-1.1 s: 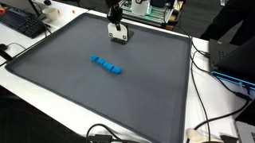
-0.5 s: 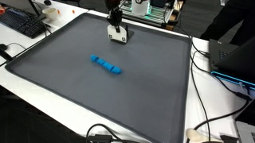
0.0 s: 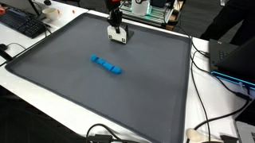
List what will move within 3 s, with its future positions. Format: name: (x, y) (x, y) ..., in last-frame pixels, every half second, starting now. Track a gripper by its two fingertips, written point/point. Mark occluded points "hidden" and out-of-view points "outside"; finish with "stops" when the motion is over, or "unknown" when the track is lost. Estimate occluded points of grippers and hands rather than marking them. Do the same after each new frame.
gripper: (119, 33)/(119, 33) (119, 33)/(119, 33) (120, 31)/(118, 34) (119, 25)/(115, 31) (117, 14)/(115, 23) (111, 3)/(116, 11) (108, 2)/(122, 8)

